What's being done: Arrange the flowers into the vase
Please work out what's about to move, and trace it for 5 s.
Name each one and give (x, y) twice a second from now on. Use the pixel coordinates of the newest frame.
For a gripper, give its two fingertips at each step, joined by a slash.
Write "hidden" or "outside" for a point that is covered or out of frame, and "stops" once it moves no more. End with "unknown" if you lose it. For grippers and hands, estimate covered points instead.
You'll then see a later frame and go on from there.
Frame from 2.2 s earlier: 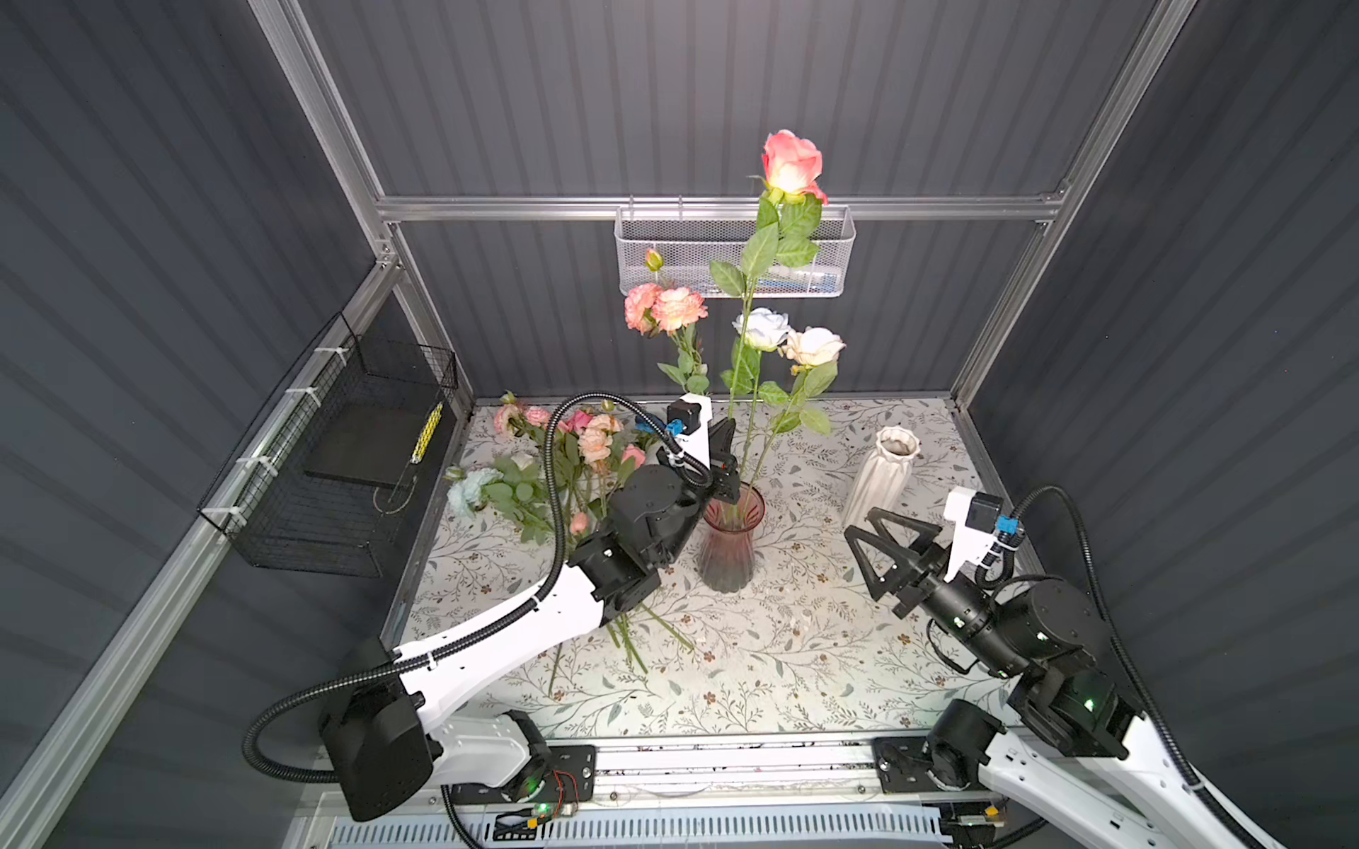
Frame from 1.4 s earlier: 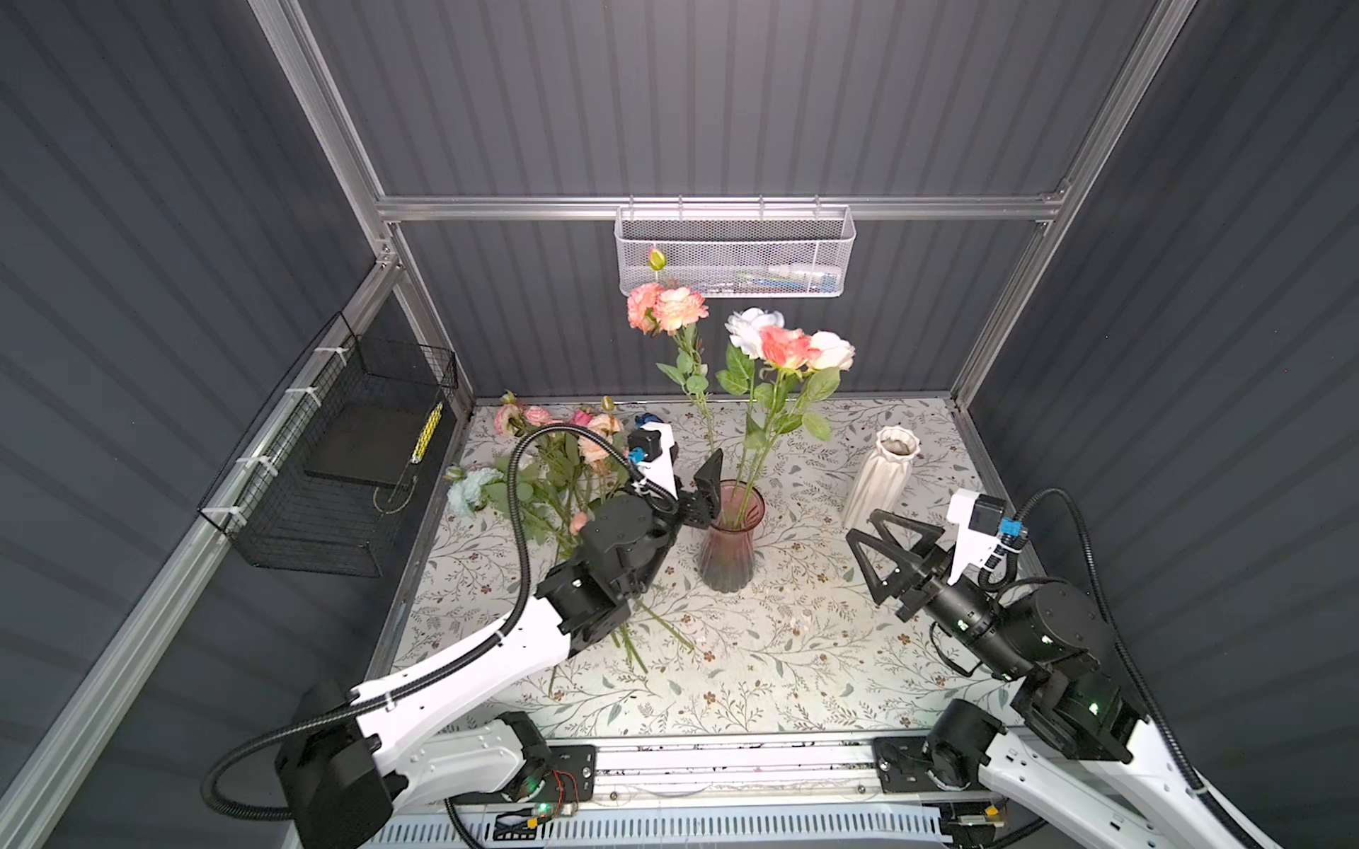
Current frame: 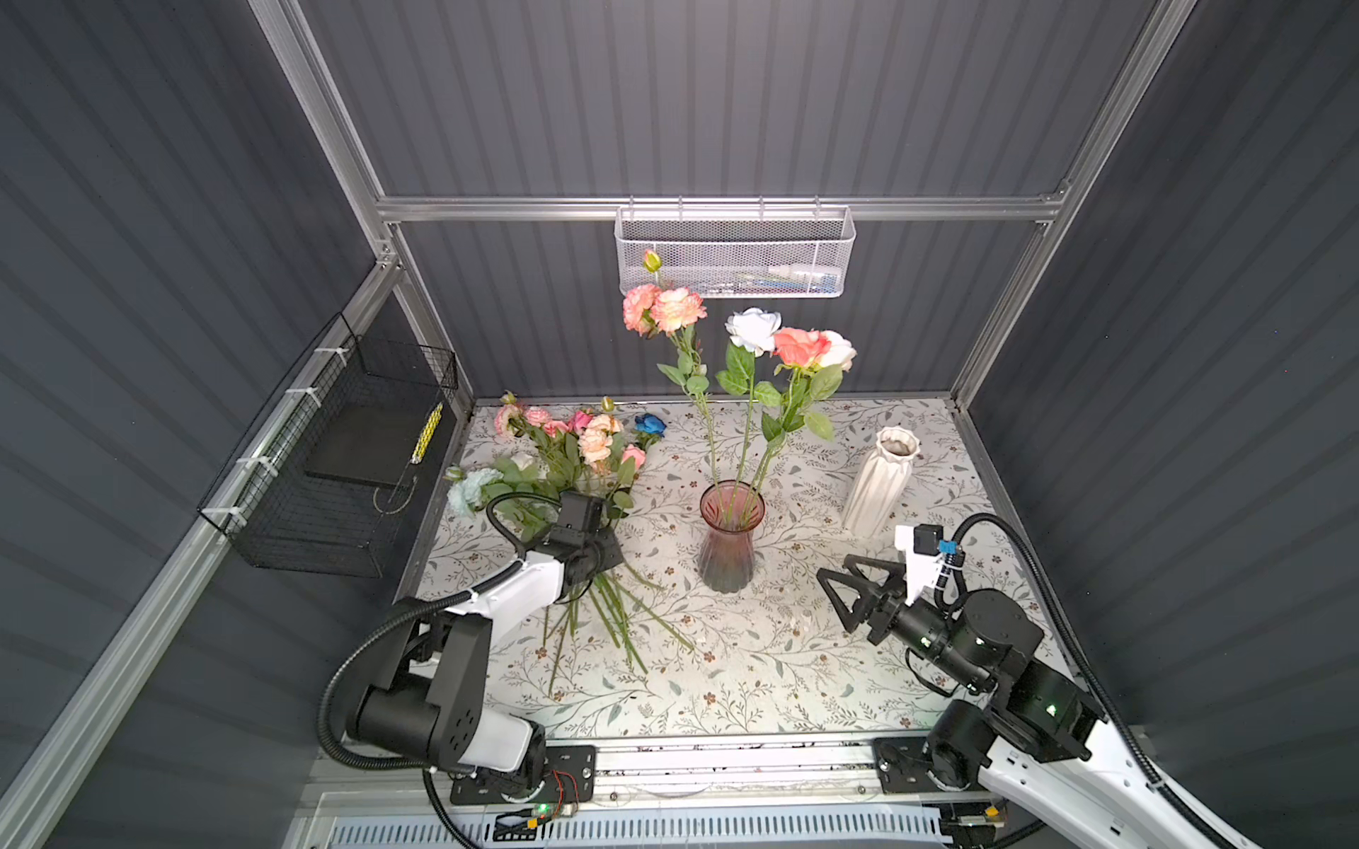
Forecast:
cream two-bloom flower stem: (603, 509) (603, 509) (597, 498) (576, 458) (558, 384) (691, 274) (765, 279) (762, 386) (791, 410) (813, 416) (813, 416)
robot's left gripper: (601, 547)/(611, 543) (605, 545)/(615, 542) (612, 548)/(613, 547) (594, 508)/(595, 507) (578, 454)/(579, 454) (705, 413)/(706, 414) (746, 384)/(748, 384) (713, 428)/(748, 438) (653, 432)/(709, 441) (614, 507)/(658, 504) (601, 555)/(615, 551)
robot's right gripper: (818, 572)/(845, 558) (821, 572)/(847, 558) (821, 571)/(847, 558) (824, 568)/(850, 555) (822, 561)/(849, 548) (827, 554)/(854, 539) (833, 556)/(859, 541) (838, 558)/(864, 541) (840, 561)/(870, 541) (825, 564)/(858, 549) (816, 569)/(850, 554)

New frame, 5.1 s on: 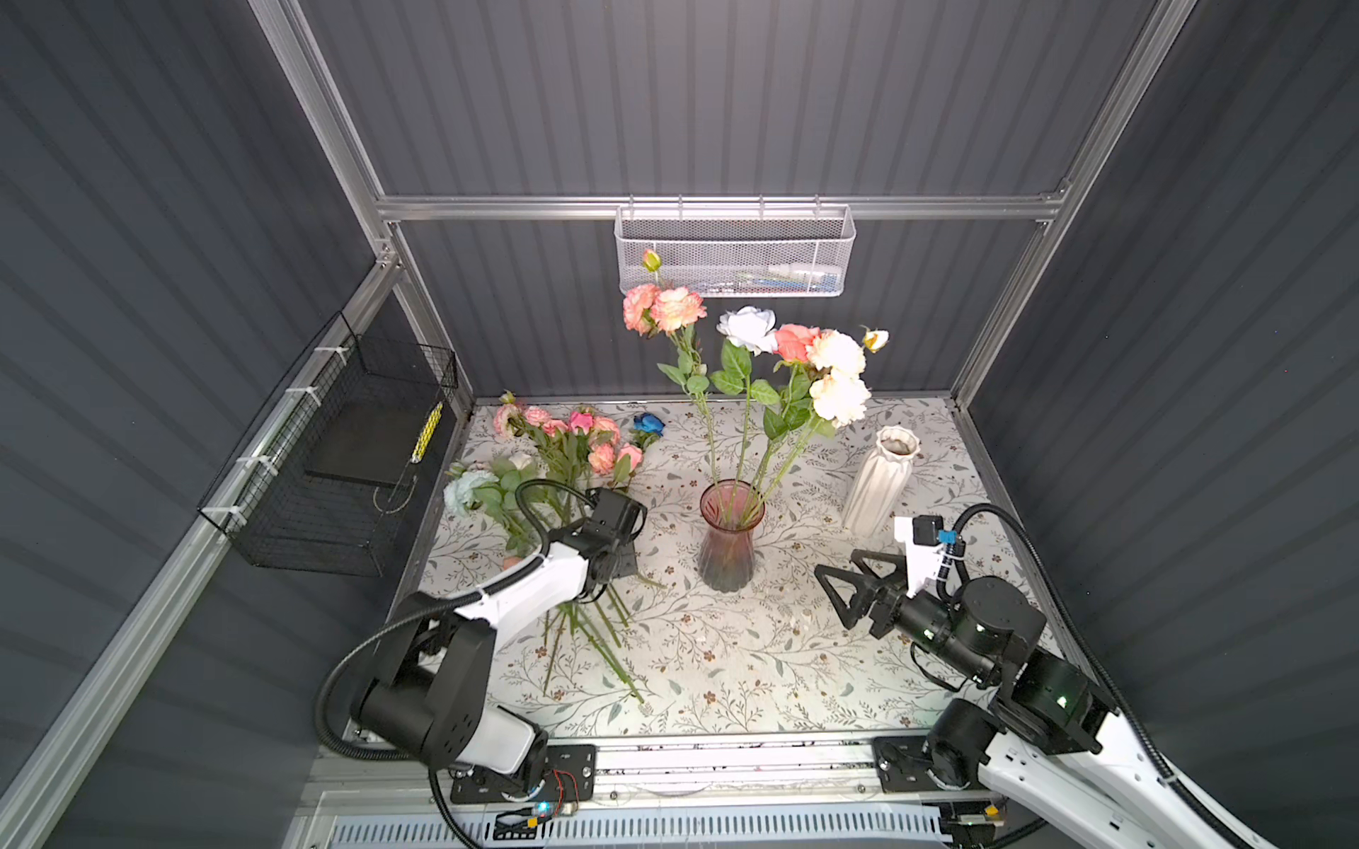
blue rose: (612, 509) (612, 509) (608, 507) (604, 478) (635, 399) (704, 316) (773, 233) (752, 272) (756, 313) (761, 354) (764, 386)
robot's left gripper: (604, 555)/(618, 553) (599, 541)/(614, 541) (605, 542)/(608, 542) (611, 514)/(612, 514) (606, 471)/(607, 470) (633, 396)/(634, 396) (730, 378)/(731, 378) (727, 399)/(728, 400) (677, 425)/(719, 433) (629, 454)/(682, 459) (580, 518)/(613, 509)
robot's right gripper: (817, 569)/(851, 554) (822, 571)/(856, 555) (825, 571)/(859, 555) (827, 570)/(861, 554) (827, 570)/(862, 554) (831, 564)/(865, 549) (834, 562)/(869, 545) (839, 560)/(873, 542) (843, 562)/(877, 543) (839, 569)/(871, 549) (830, 576)/(862, 557)

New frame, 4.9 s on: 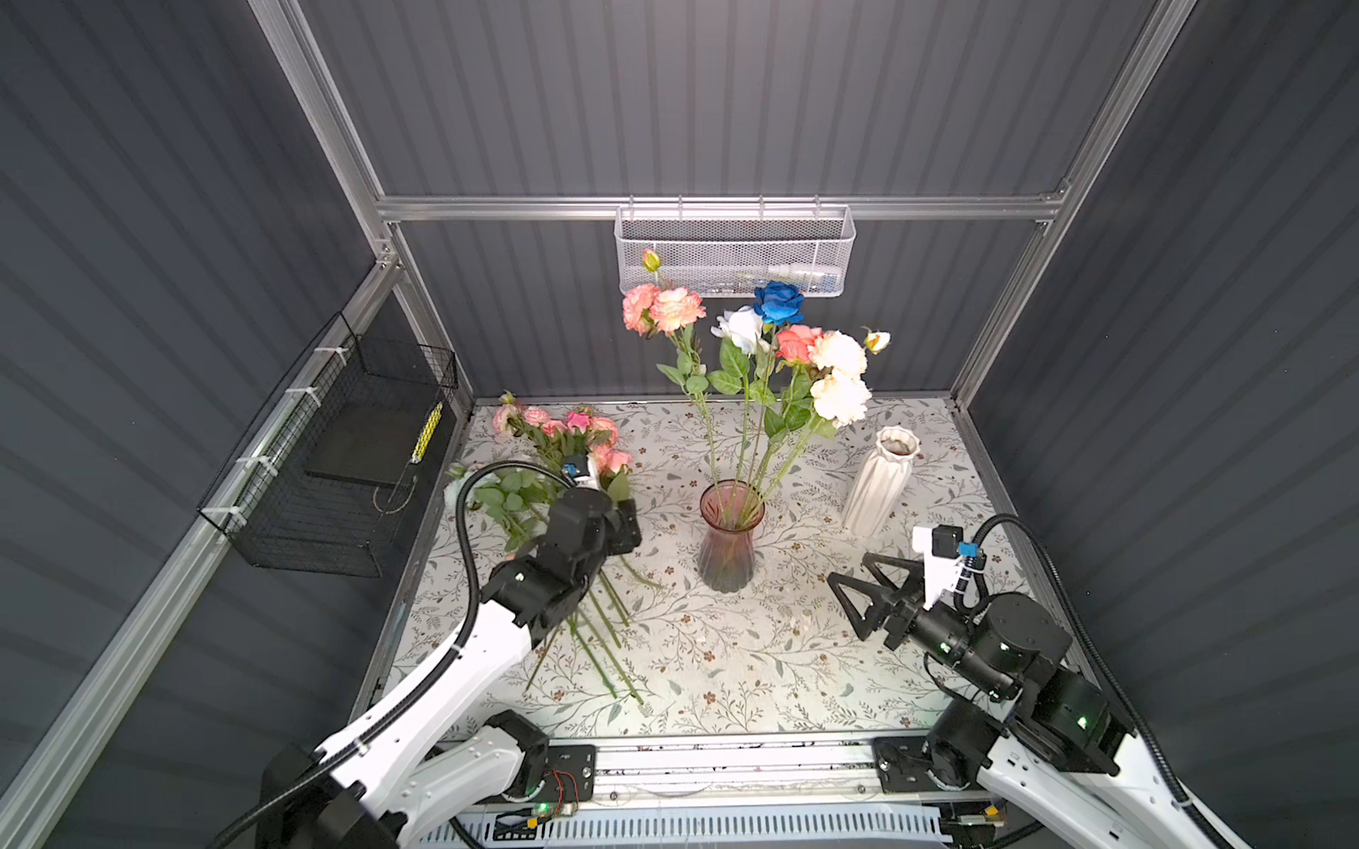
pale pink rose: (595, 514) (595, 514) (595, 514) (594, 514) (593, 514) (592, 514) (590, 509) (567, 424) (627, 345) (678, 306) (705, 350)
robot's left gripper: (594, 505)/(634, 499) (594, 548)/(617, 544) (594, 546)/(609, 545) (599, 541)/(600, 541) (592, 534)/(606, 534) (599, 535)/(607, 535) (600, 532)/(602, 532) (590, 463)/(592, 462) (620, 364)/(622, 363) (712, 339)/(714, 340) (723, 390)/(725, 391)

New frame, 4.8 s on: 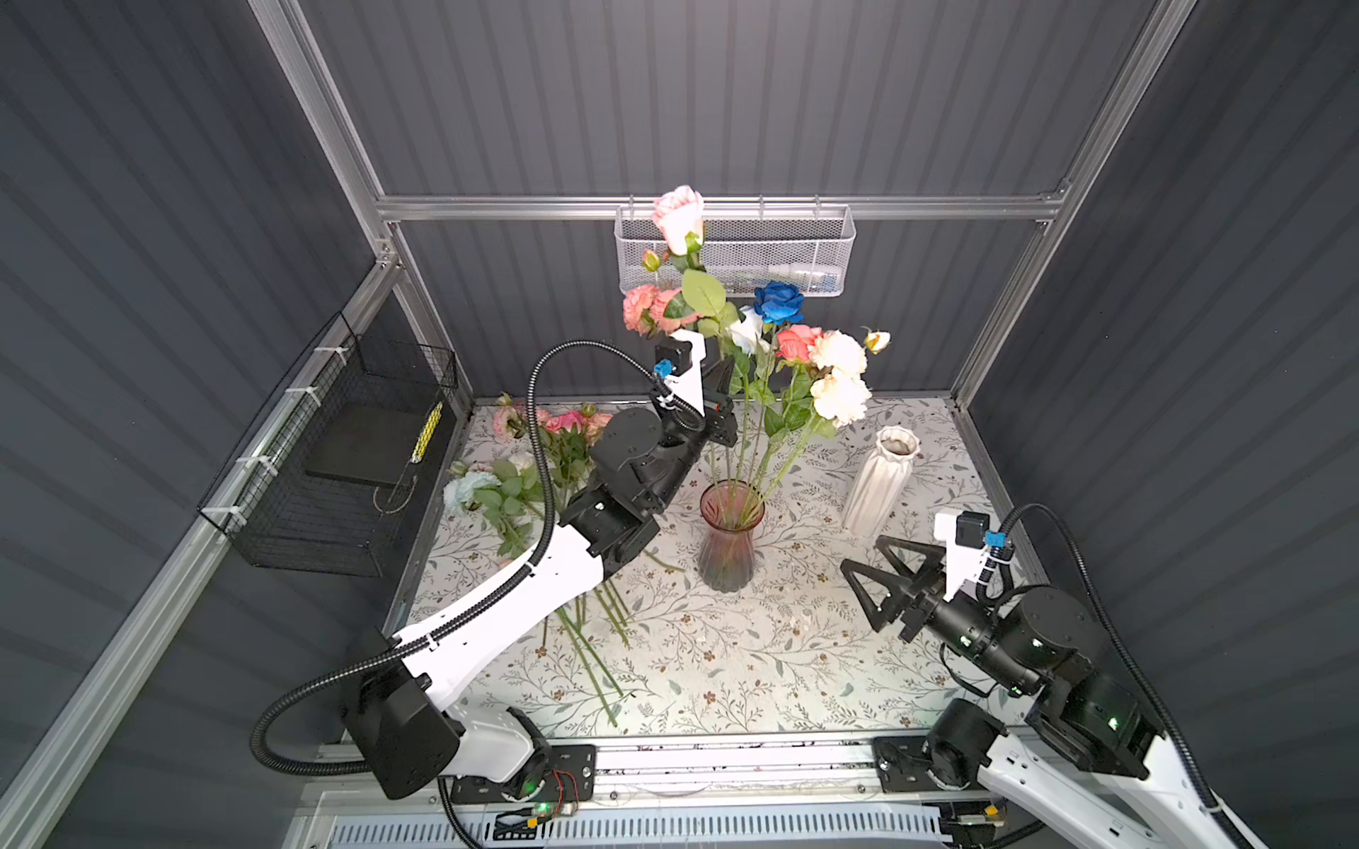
pale pink rose: (703, 320) (709, 410) stops
bright pink rose: (561, 503) (561, 503) (561, 503) (561, 503) (561, 503) (561, 503) (561, 503) (550, 494) (521, 439) (510, 351) (606, 291)
robot's left gripper: (722, 354)/(724, 355) (691, 413)/(725, 422) (630, 423)/(688, 433) (566, 504)/(610, 494) (559, 543)/(578, 535) (546, 544)/(562, 538) (548, 552)/(562, 547) (562, 546)/(564, 545) (561, 494)/(562, 494) (557, 438)/(558, 438) (671, 422)/(672, 422)

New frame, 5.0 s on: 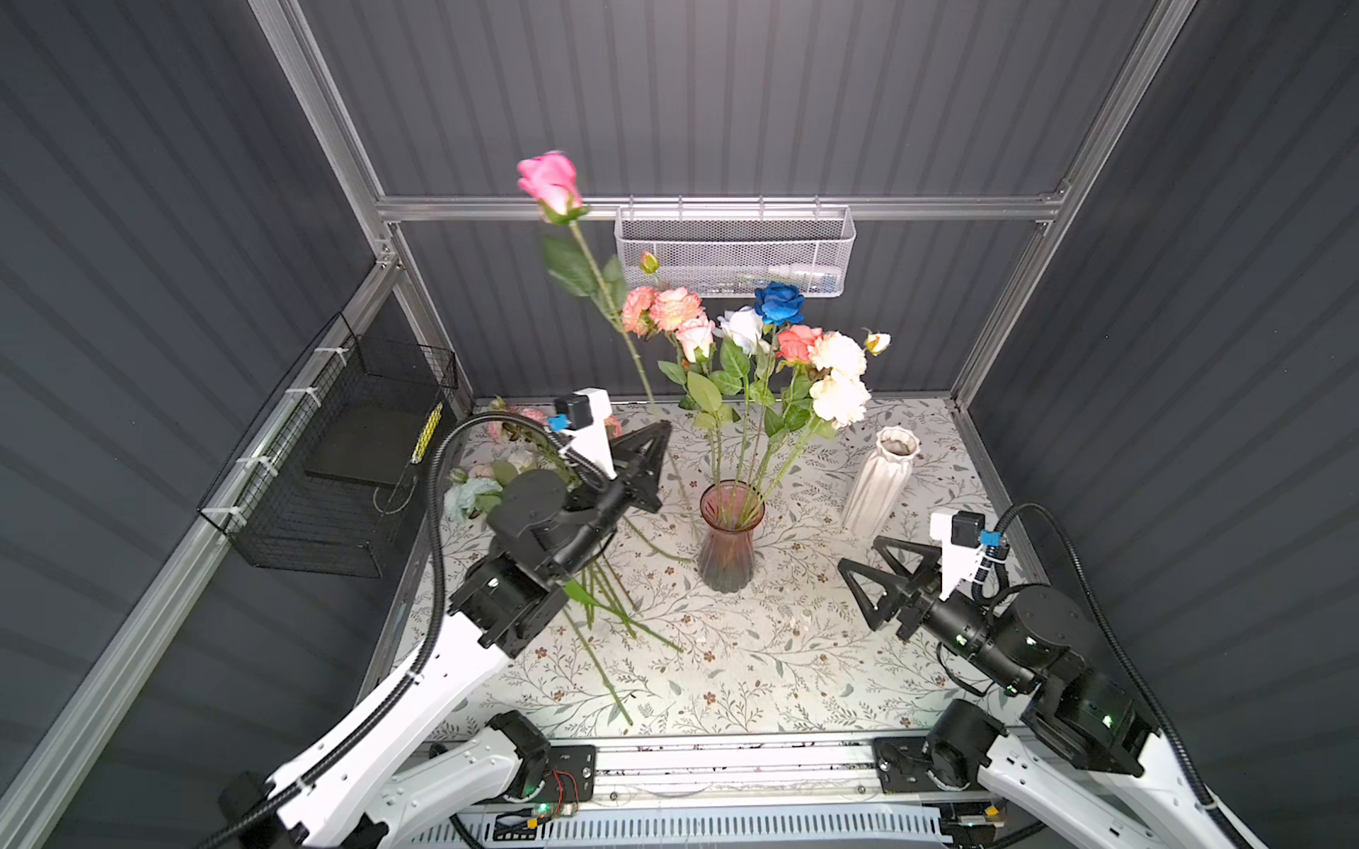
bright pink rose: (599, 291) (709, 299) (726, 408) stops
pale blue two-bloom flower stem: (524, 552) (524, 552) (524, 552) (524, 552) (524, 552) (524, 552) (524, 552) (524, 552) (524, 548) (527, 470) (530, 362)
robot's left gripper: (659, 422)/(660, 423) (731, 408)/(732, 409) (707, 438)/(739, 446) (650, 441)/(700, 448) (601, 506)/(656, 503) (563, 571)/(582, 560) (567, 609)/(578, 601) (567, 618)/(576, 612) (568, 614)/(569, 613) (548, 538)/(549, 538) (580, 490)/(581, 490)
robot's right gripper: (840, 562)/(874, 540) (837, 558)/(871, 537) (842, 559)/(875, 537) (840, 562)/(871, 540) (828, 571)/(859, 551) (828, 574)/(859, 554) (832, 576)/(862, 554) (834, 578)/(865, 556) (835, 578)/(866, 555) (831, 576)/(863, 554) (784, 594)/(797, 562)

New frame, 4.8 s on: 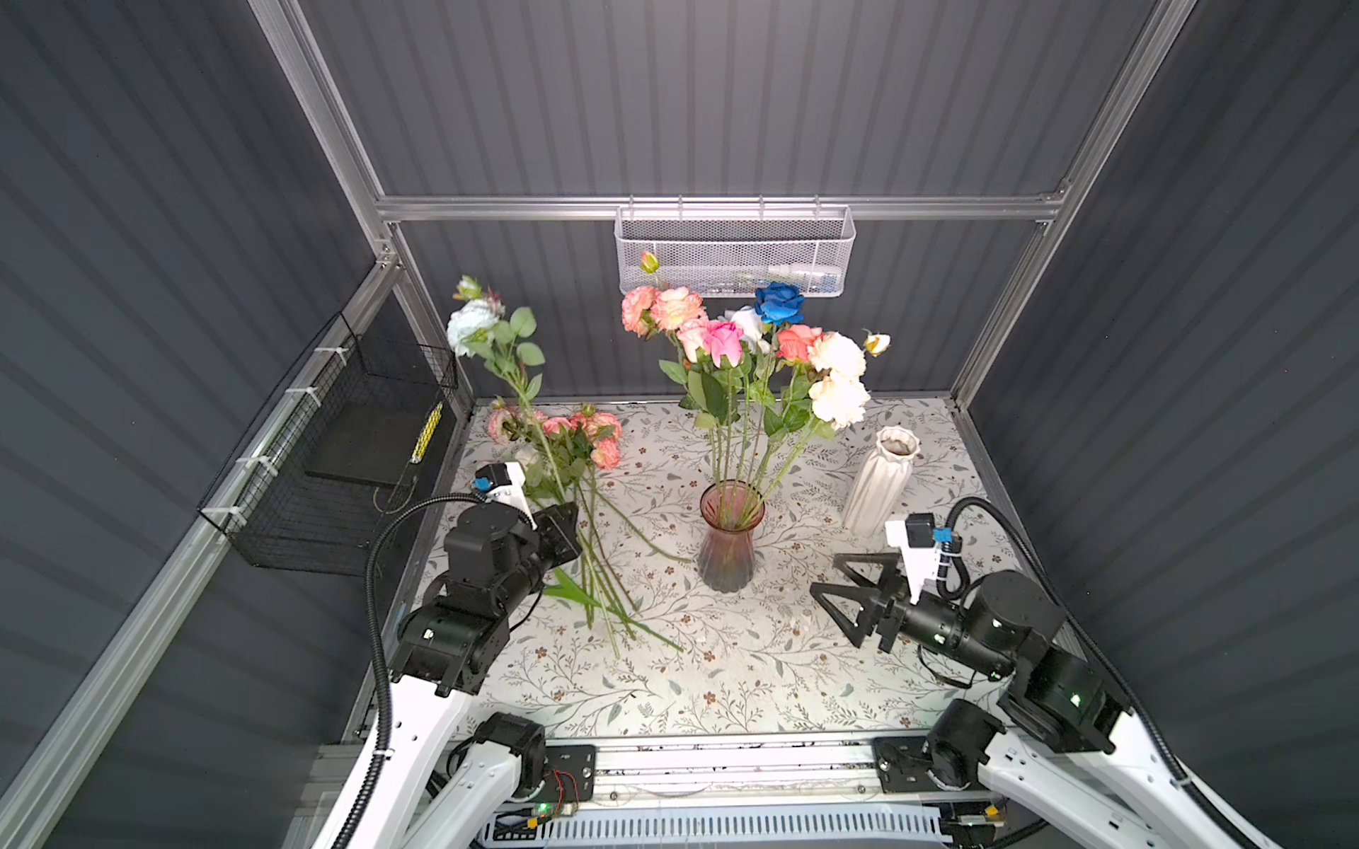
pale blue two-bloom flower stem: (529, 418) (531, 297) (639, 276) (703, 290) (775, 300) (853, 287) (873, 243) (756, 320) (721, 365) stops
robot's left gripper: (571, 506)/(572, 505) (591, 477)/(592, 478) (643, 488)/(643, 489) (662, 525)/(662, 527) (664, 507)/(671, 545) (597, 489)/(636, 521) (583, 512)/(629, 529) (562, 523)/(612, 531) (553, 529)/(604, 529) (571, 531)/(619, 528) (597, 573)/(619, 564)
robot's right gripper: (812, 587)/(834, 559) (756, 597)/(762, 550) (692, 531)/(698, 482) (648, 485)/(654, 454) (661, 481)/(662, 478) (744, 457)/(745, 454) (762, 367)/(765, 364) (720, 438)/(727, 432) (732, 472)/(762, 449) (781, 535)/(805, 511) (775, 568)/(800, 551)

